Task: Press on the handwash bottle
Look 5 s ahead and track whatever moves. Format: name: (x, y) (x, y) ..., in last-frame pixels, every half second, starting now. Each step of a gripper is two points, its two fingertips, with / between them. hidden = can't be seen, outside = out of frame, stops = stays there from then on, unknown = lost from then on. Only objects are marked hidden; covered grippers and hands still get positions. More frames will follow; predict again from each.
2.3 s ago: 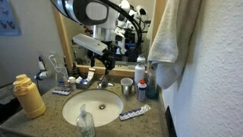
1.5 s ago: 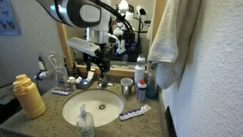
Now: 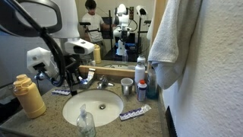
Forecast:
gripper: (75, 95)/(74, 94) (76, 100)/(76, 100) (81, 104)/(81, 104) (84, 107)/(84, 107) stops

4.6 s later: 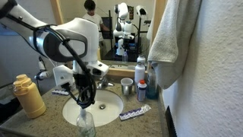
gripper: (85, 108)/(84, 108) (84, 108)/(84, 108) (84, 108)/(84, 108) (84, 109)/(84, 108) (84, 108)/(84, 108) (84, 108)/(84, 108) (84, 108)/(83, 108) (84, 108)/(84, 108) (83, 107)/(83, 107) (85, 101)/(84, 101) (85, 85)/(85, 85)

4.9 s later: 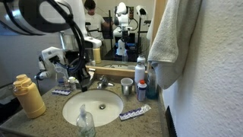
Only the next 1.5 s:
gripper: (85, 91)/(85, 91) (85, 73)/(85, 73) (86, 69)/(84, 68) unknown

